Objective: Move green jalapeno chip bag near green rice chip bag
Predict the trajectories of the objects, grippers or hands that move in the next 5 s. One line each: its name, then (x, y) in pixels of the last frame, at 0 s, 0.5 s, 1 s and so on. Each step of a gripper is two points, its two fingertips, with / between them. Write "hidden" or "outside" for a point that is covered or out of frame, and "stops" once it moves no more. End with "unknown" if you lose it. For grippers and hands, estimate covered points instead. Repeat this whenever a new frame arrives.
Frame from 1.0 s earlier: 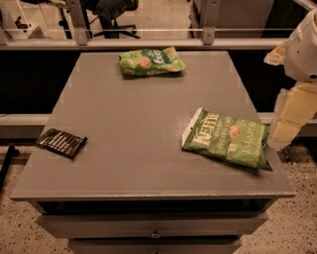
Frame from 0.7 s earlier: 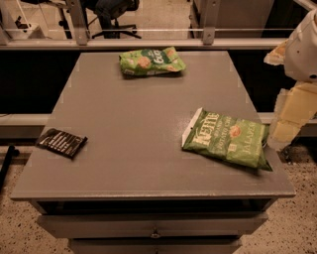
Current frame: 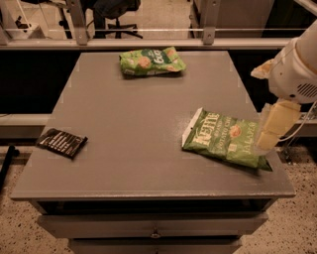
green Kettle jalapeno chip bag: (227, 139) (227, 139) (228, 139) (229, 138) (231, 133) (236, 125) (242, 112) (237, 91) (229, 68) (221, 60) (214, 59)
robot gripper: (258, 152)/(252, 74) (249, 151)/(247, 90) (240, 150)/(242, 107) (235, 145)/(239, 118) (239, 131)/(240, 118) (243, 117)/(242, 113) (250, 104)/(249, 99) (245, 85)/(245, 81) (234, 65)/(235, 61) (224, 56)/(225, 53) (215, 55)/(216, 51)

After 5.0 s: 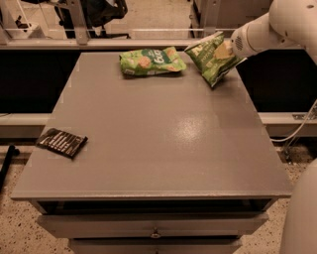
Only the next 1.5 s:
green Kettle jalapeno chip bag: (214, 59) (202, 60) (192, 60) (194, 60)
robot gripper: (215, 55)/(216, 51) (202, 57)/(203, 53) (191, 57)/(192, 53) (184, 57)/(191, 45)

